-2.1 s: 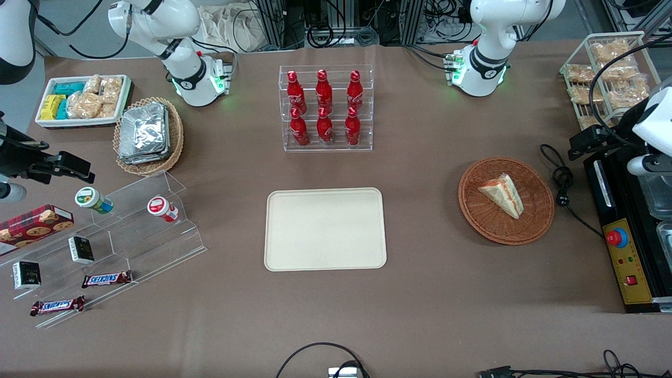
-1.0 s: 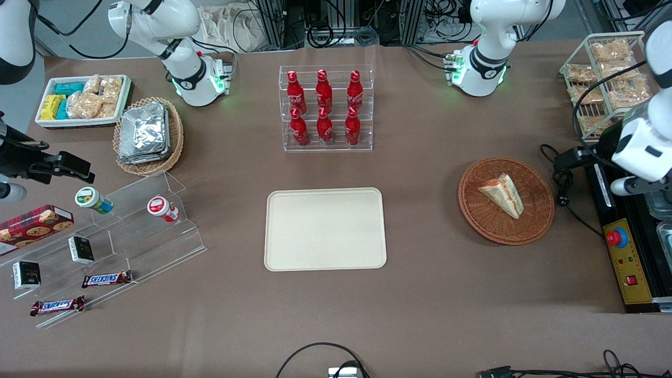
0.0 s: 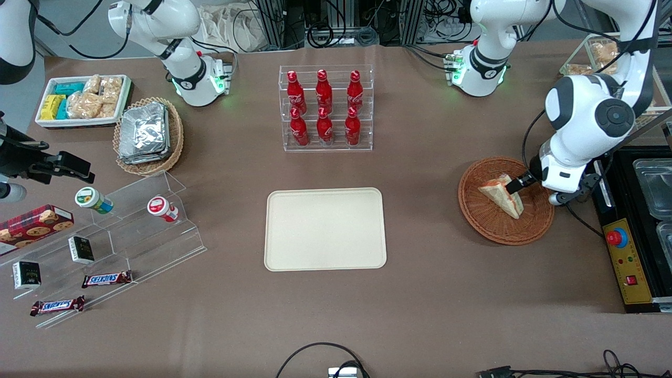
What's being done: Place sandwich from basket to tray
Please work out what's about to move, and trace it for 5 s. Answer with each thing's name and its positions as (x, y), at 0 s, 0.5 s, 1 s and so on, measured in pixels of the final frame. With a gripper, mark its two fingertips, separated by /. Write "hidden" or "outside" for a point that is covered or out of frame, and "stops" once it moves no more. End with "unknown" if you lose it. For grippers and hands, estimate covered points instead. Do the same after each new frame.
triangular sandwich: (504, 194) (504, 194) (504, 194) (505, 194) (507, 194) (508, 195) (501, 199) (477, 204) (445, 212) (419, 221) (396, 228)
gripper: (510, 191)/(534, 177) (502, 195)/(524, 180) (498, 198)/(518, 183) (497, 198)/(510, 188) (500, 195)/(508, 190) (508, 190)/(513, 189) (506, 188)/(512, 188) (478, 191)/(484, 191) (442, 198)/(448, 199) (418, 207)/(424, 208) (395, 215)/(400, 215)

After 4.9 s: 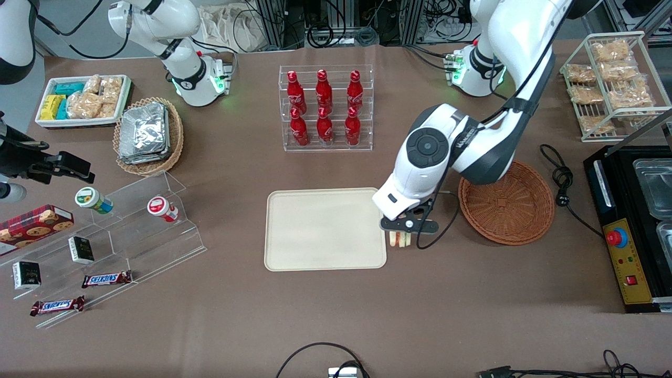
triangular sandwich: (400, 228) (378, 226) (363, 224) (361, 223) (360, 223) hidden hidden hidden (360, 223) stops
gripper: (398, 214)/(403, 214) (379, 215)/(385, 215) (362, 216)/(367, 217) (358, 218)/(363, 219) (358, 218)/(364, 219) (353, 217)/(369, 219) (347, 218)/(374, 220) (357, 231)/(387, 230) (405, 249)/(439, 241) (471, 250)/(509, 239) (507, 243)/(548, 234)

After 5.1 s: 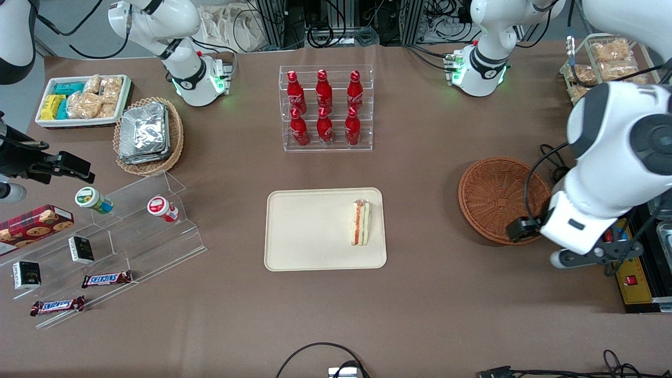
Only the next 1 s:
gripper: (516, 239)/(557, 231) (569, 201)/(616, 201) (579, 158)/(628, 159)

